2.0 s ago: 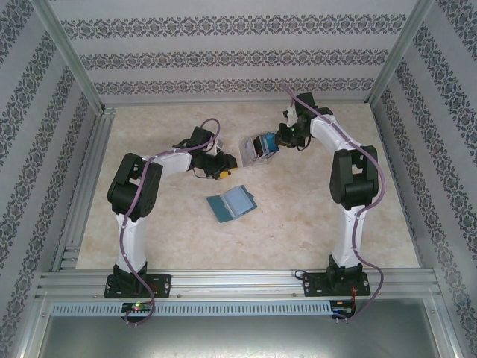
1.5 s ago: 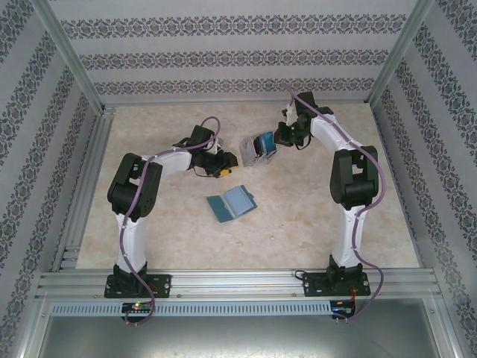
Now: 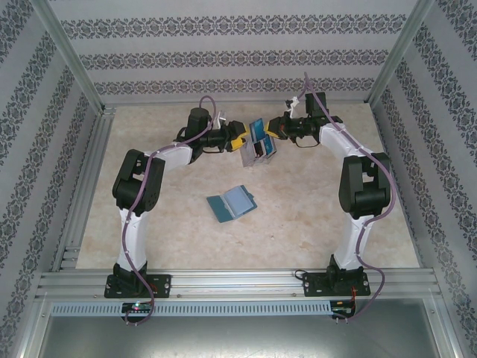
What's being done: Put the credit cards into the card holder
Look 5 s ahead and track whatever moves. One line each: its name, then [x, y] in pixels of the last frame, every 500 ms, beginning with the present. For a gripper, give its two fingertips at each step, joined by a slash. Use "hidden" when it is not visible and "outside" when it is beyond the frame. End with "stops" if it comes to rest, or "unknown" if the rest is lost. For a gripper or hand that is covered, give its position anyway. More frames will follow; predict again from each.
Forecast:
teal card holder wallet: [232, 204] [232, 204] [232, 204] [232, 204] [232, 204] [232, 204] [232, 202] [234, 196] [235, 189] [235, 186] [233, 184]
blue credit card: [257, 130] [254, 128] [251, 129] [252, 145] [253, 161] [256, 188] [261, 218] [264, 194] [266, 169] [258, 169] [244, 185]
robot's left gripper: [245, 140]/[249, 132] [247, 136]/[250, 128] [248, 128]/[248, 128] [247, 131]/[247, 131] [244, 140]/[246, 135] [225, 177]/[229, 173] [221, 200]/[224, 198] [230, 216]/[234, 215] [246, 200]/[250, 198] [248, 183]/[253, 181] [220, 177]/[225, 175]
robot's right gripper: [266, 130]/[266, 130] [261, 128]/[261, 128] [259, 130]/[262, 133] [254, 130]/[257, 135] [254, 137]/[254, 137] [254, 203]/[254, 204] [264, 221]/[264, 221] [247, 184]/[248, 184] [260, 165]/[260, 166] [270, 179]/[270, 179] [246, 184]/[246, 184]

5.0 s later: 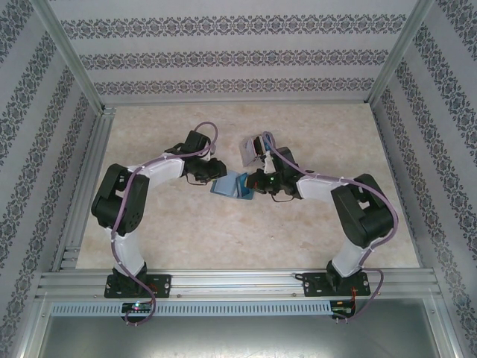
blue credit card: [244, 185] [245, 187] [244, 186] [243, 183] [244, 184] [241, 183] [239, 181] [236, 181] [233, 181] stops
robot's left gripper: [220, 177]/[226, 175] [219, 184]/[224, 182] [218, 184]/[223, 182] [218, 184]/[222, 183] stops
robot's right gripper: [246, 184]/[247, 184] [246, 186]/[246, 186] [245, 186]/[245, 186] [244, 183]/[244, 183] [245, 184]/[245, 184] [243, 183]/[243, 184] [241, 181]/[242, 181] [238, 182]/[238, 182] [231, 180]/[233, 181] [238, 181]/[241, 182] [234, 179]/[234, 179]

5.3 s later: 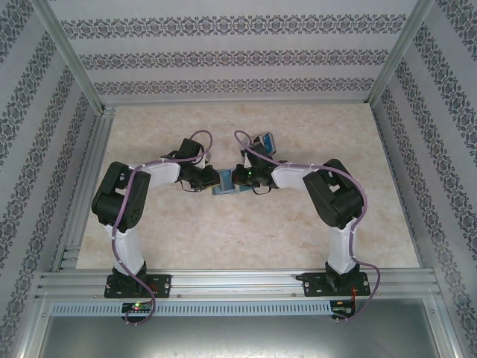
blue credit card: [228, 181] [228, 181] [228, 181] [229, 182] [231, 182] [231, 181] [227, 176] [224, 172] [224, 173] [225, 176] [225, 177]
robot's left gripper: [217, 184]/[220, 183] [207, 183]/[216, 180] [198, 179]/[208, 174] [208, 177]/[212, 174] [212, 178]/[213, 177] [213, 178]/[213, 177] [211, 176]/[211, 176] [212, 163]/[213, 163] [212, 163]/[212, 162] [211, 168]/[211, 168] [211, 170]/[211, 170]
robot's right gripper: [233, 179]/[233, 179] [235, 183]/[235, 183] [235, 183]/[235, 183] [229, 177]/[229, 177] [232, 174]/[232, 174] [242, 181]/[243, 181] [232, 177]/[233, 177] [234, 176]/[235, 177] [230, 174]/[232, 175] [221, 175]/[225, 176] [221, 178]/[230, 180]

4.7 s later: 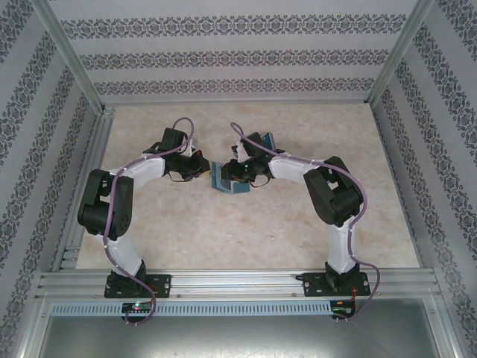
blue credit card: [226, 177] [225, 177] [224, 177] [225, 178] [224, 180] [224, 181] [225, 181] [227, 180] [230, 180] [233, 181] [236, 182]
robot's left gripper: [211, 170]/[211, 170] [211, 170]/[211, 170] [210, 170]/[211, 170] [210, 170]/[210, 170] [198, 177]/[204, 173] [202, 171]/[207, 167] [213, 177]/[218, 174] [218, 176]/[221, 173] [218, 174]/[222, 172] [231, 167]/[234, 164] [241, 171]/[245, 168]
robot's right gripper: [222, 177]/[228, 178] [220, 178]/[230, 180] [217, 179]/[229, 182] [223, 180]/[230, 183] [224, 180]/[231, 182] [224, 180]/[230, 182] [224, 180]/[230, 182] [222, 179]/[230, 182] [234, 171]/[242, 174] [242, 181]/[246, 182] [262, 167]/[267, 169]

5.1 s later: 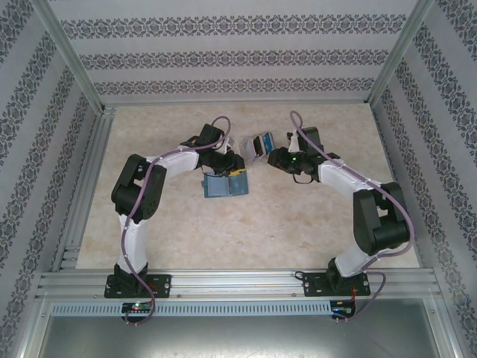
blue credit card: [268, 144] [268, 144] [268, 144] [268, 144] [268, 144] [273, 145] [275, 144] [277, 144] [279, 144] [280, 142] [273, 133]
clear card stand with cards: [258, 149] [258, 149] [258, 149] [258, 149] [258, 149] [262, 149] [264, 149] [266, 149] [267, 149] [271, 149] [271, 148]
robot's left gripper: [241, 171]/[245, 169] [245, 159]/[251, 155] [243, 153]/[251, 149] [243, 157]/[250, 153] [242, 158]/[250, 154] [242, 159]/[250, 154] [242, 159]/[250, 155] [242, 159]/[250, 155] [243, 159]/[250, 155] [243, 159]/[250, 155] [238, 163]/[245, 158]
robot's right gripper: [269, 160]/[275, 163] [271, 140]/[281, 143] [267, 137]/[277, 141] [262, 139]/[275, 140] [268, 144]/[281, 145] [272, 144]/[285, 145] [276, 142]/[284, 143] [279, 141]/[283, 142] [280, 142]/[286, 142] [282, 140]/[284, 140] [278, 128]/[278, 128]

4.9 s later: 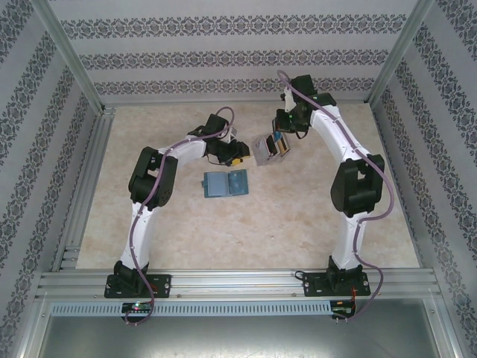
blue credit card: [277, 131] [261, 143] [239, 163] [236, 173] [233, 181] [232, 181] [231, 179] [231, 180] [230, 181] [226, 183] [221, 185]
robot's left gripper: [242, 161]/[249, 156] [223, 158]/[230, 153] [200, 166]/[207, 162] [197, 177]/[204, 173] [199, 179]/[206, 175] [202, 181]/[207, 179] stops
robot's right gripper: [279, 128]/[279, 128] [264, 143]/[264, 144] [243, 163]/[243, 163] [235, 172]/[236, 172] [234, 180]/[235, 180] [233, 180]/[233, 181] [233, 178]/[233, 179] [233, 179]/[233, 179] [232, 182]/[232, 182] [228, 182]/[228, 182] [222, 185]/[223, 185]

